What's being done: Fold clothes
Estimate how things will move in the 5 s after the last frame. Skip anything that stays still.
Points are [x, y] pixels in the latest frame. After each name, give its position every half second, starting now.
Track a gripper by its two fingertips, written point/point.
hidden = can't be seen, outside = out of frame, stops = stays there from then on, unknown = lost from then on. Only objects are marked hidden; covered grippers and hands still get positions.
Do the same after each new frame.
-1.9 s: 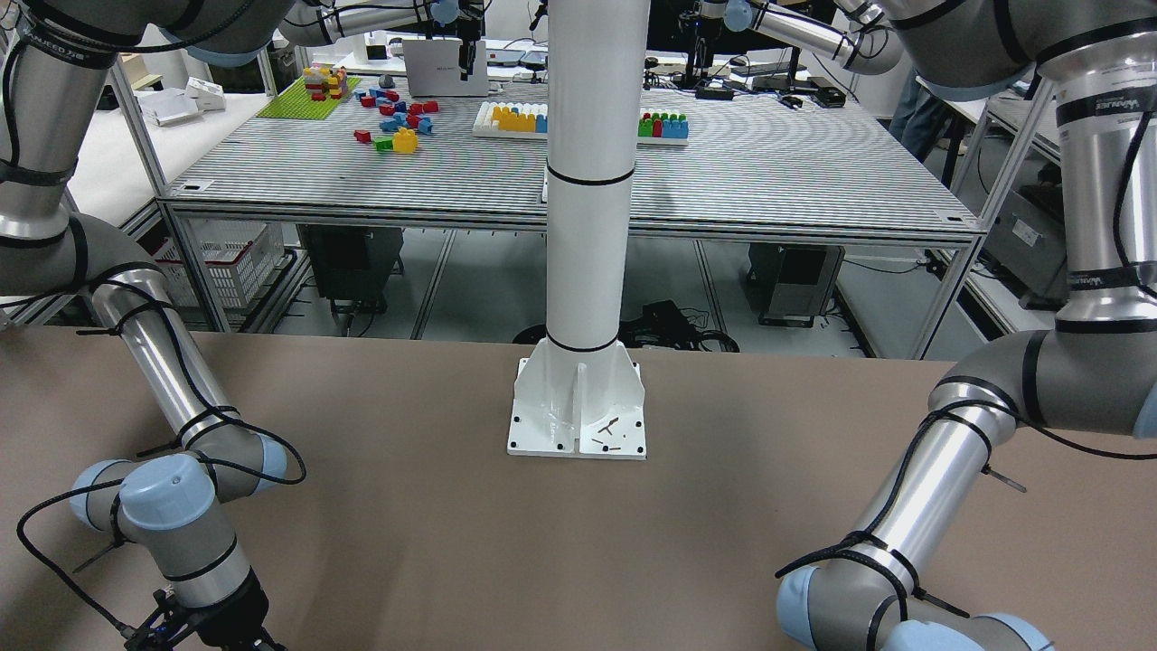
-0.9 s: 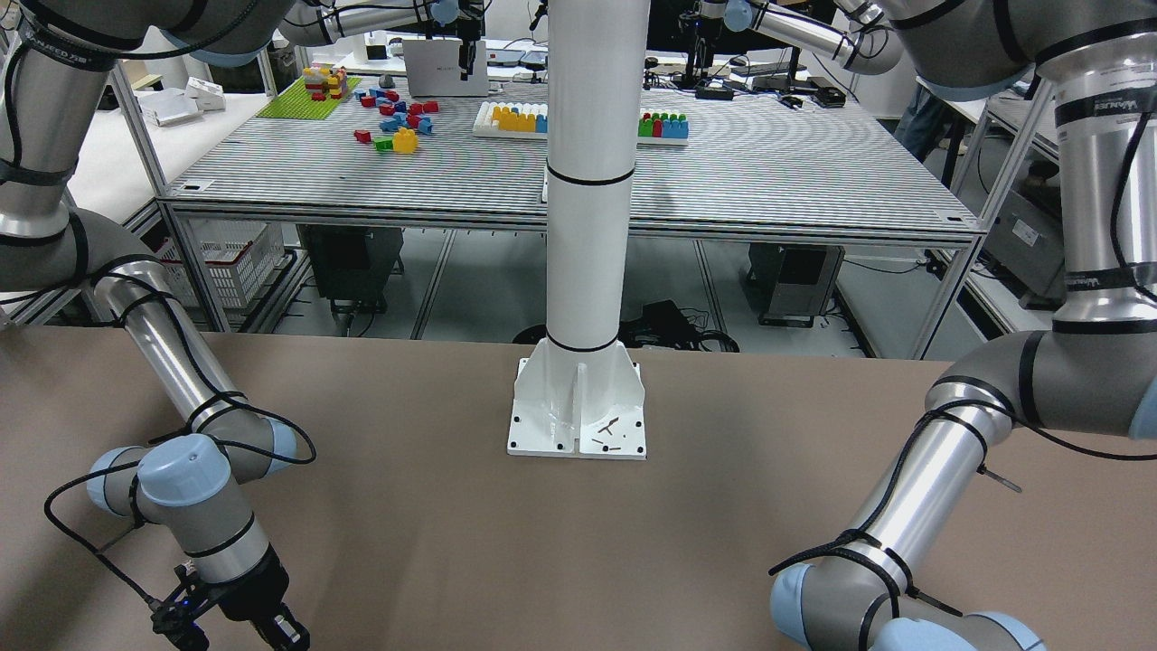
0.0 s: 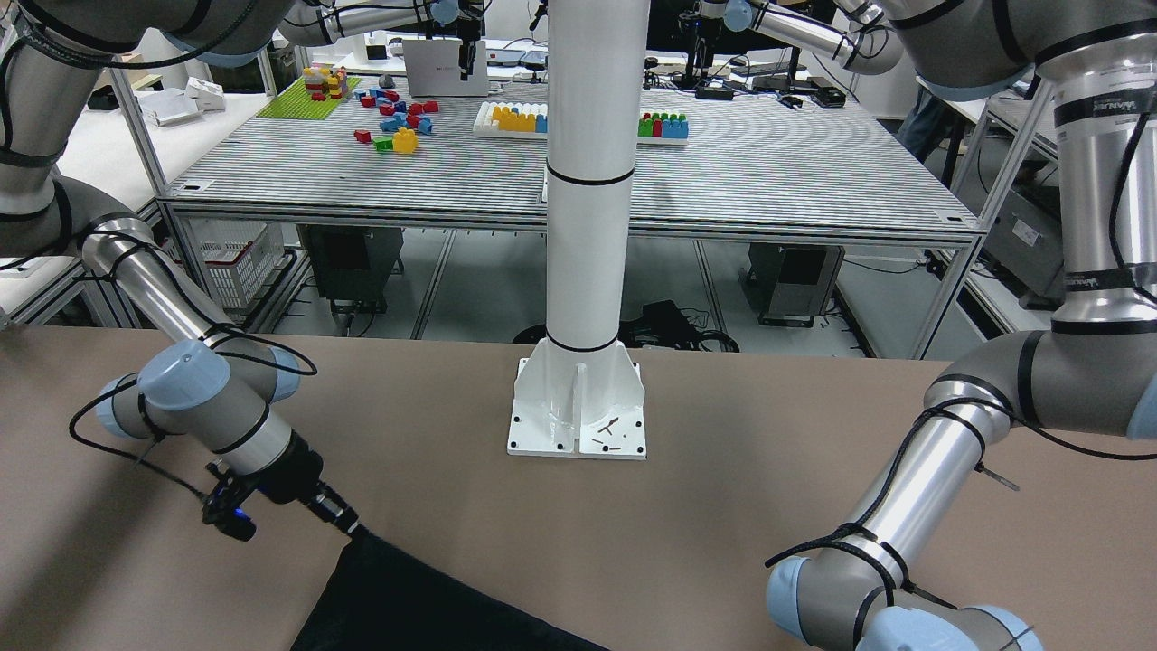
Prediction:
black shirt: [419, 622] [453, 591] [483, 562] [483, 562] [483, 562] [483, 562] [505, 571] [533, 583] [544, 591] [553, 598] [555, 600]
left gripper: [363, 532]/[358, 537] [419, 443]/[410, 449] [465, 371]/[453, 375] [436, 443]/[407, 440] [412, 501]/[371, 492] [411, 501]/[371, 492] [401, 515]/[361, 505] [388, 533]/[349, 522] [385, 544]/[343, 533] [382, 554]/[339, 544] [423, 545]/[384, 540]

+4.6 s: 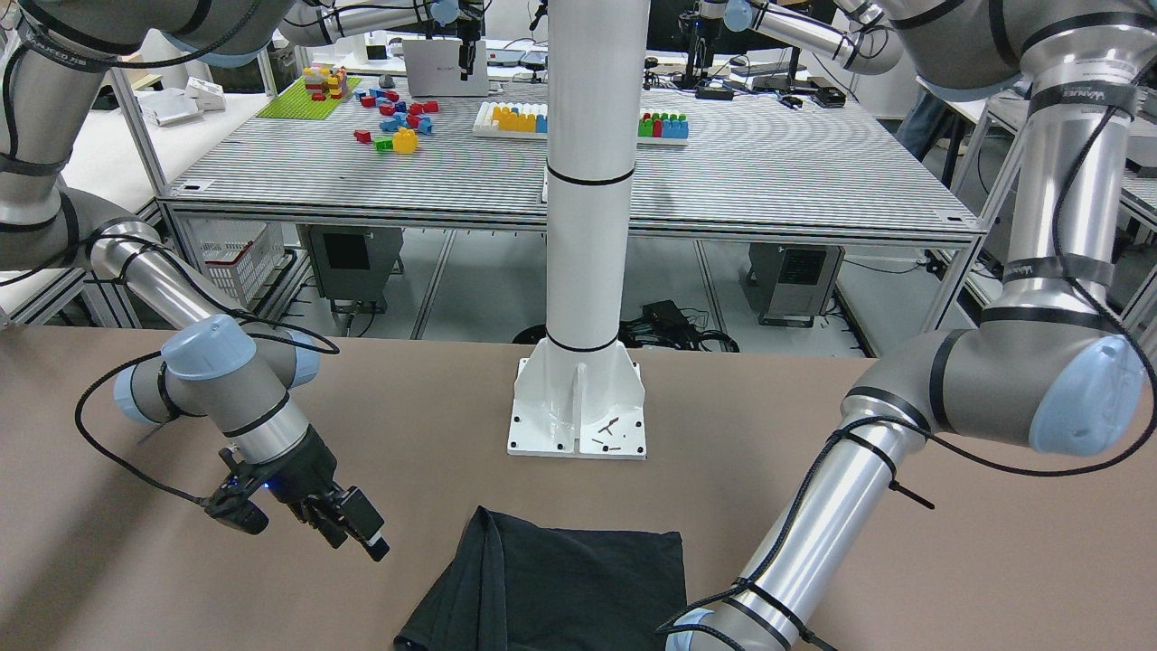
black shirt: [555, 600] [555, 600] [555, 600] [555, 600] [555, 600] [555, 600] [555, 600] [555, 600] [551, 595] [544, 588] [537, 580]
left gripper: [381, 557]/[338, 546] [437, 541]/[401, 539] [493, 525]/[463, 531] [511, 523]/[487, 530] [507, 528]/[489, 534] [504, 533]/[489, 539] [502, 538]/[488, 543] [500, 543]/[487, 548] [489, 532]/[477, 539] [474, 514]/[461, 522] [459, 496]/[446, 504]

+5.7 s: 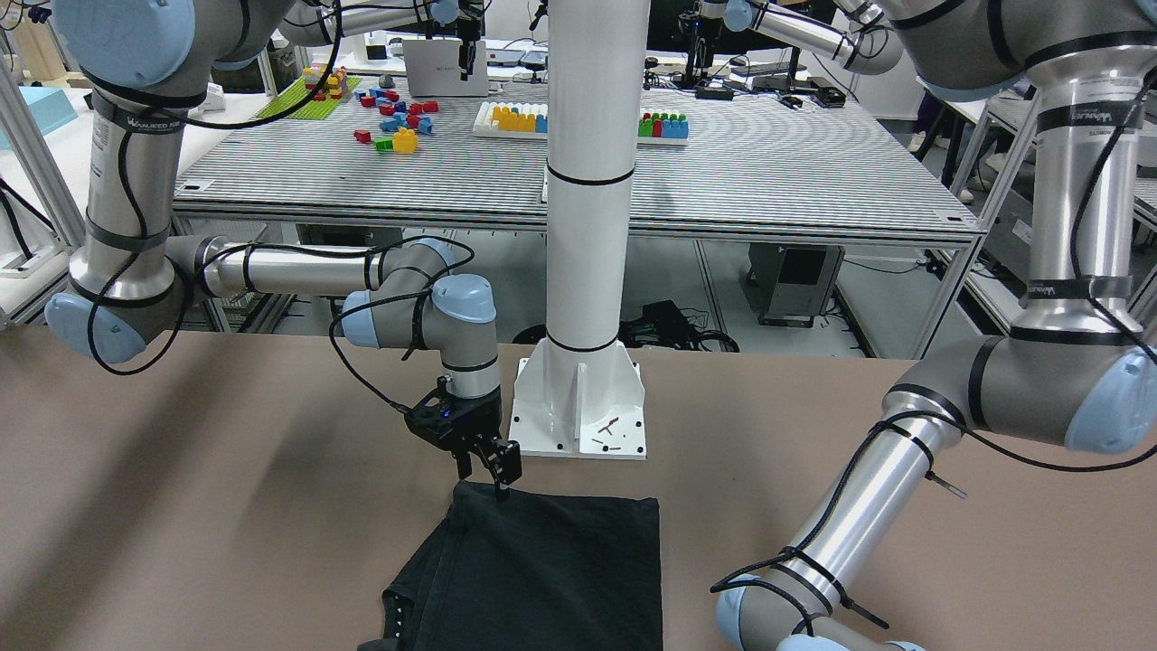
left gripper: [503, 492]/[465, 479] [497, 499]/[468, 486] [490, 507]/[471, 493] [486, 508]/[472, 495] [483, 504]/[472, 495] [480, 501]/[472, 495] [475, 496]/[468, 492] [469, 489]/[462, 485] stops
right gripper: outside outside outside outside outside outside outside [647, 575]/[691, 580] [639, 551]/[675, 557] [626, 513]/[651, 520] [627, 501]/[651, 510]

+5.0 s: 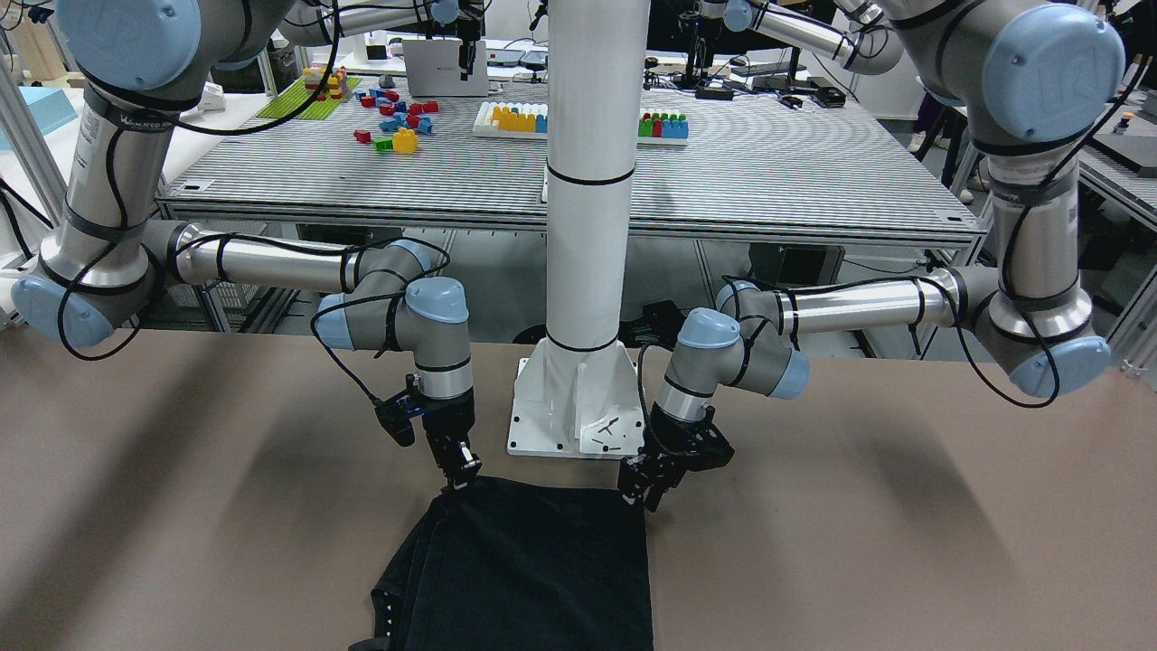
black shirt: [523, 573] [523, 573] [522, 575] [517, 589] [511, 603] [506, 617] hidden hidden hidden hidden hidden
left gripper: [463, 486]/[456, 483] [464, 485]/[456, 482] [463, 488]/[455, 484] [442, 519]/[435, 515] [422, 551]/[414, 546] [401, 582]/[394, 577] outside outside outside outside outside
right gripper: [627, 501]/[651, 510] [629, 497]/[647, 505] [632, 497]/[644, 505] [637, 534]/[649, 542] [643, 571]/[653, 578] [649, 608]/[658, 615] outside outside outside outside outside

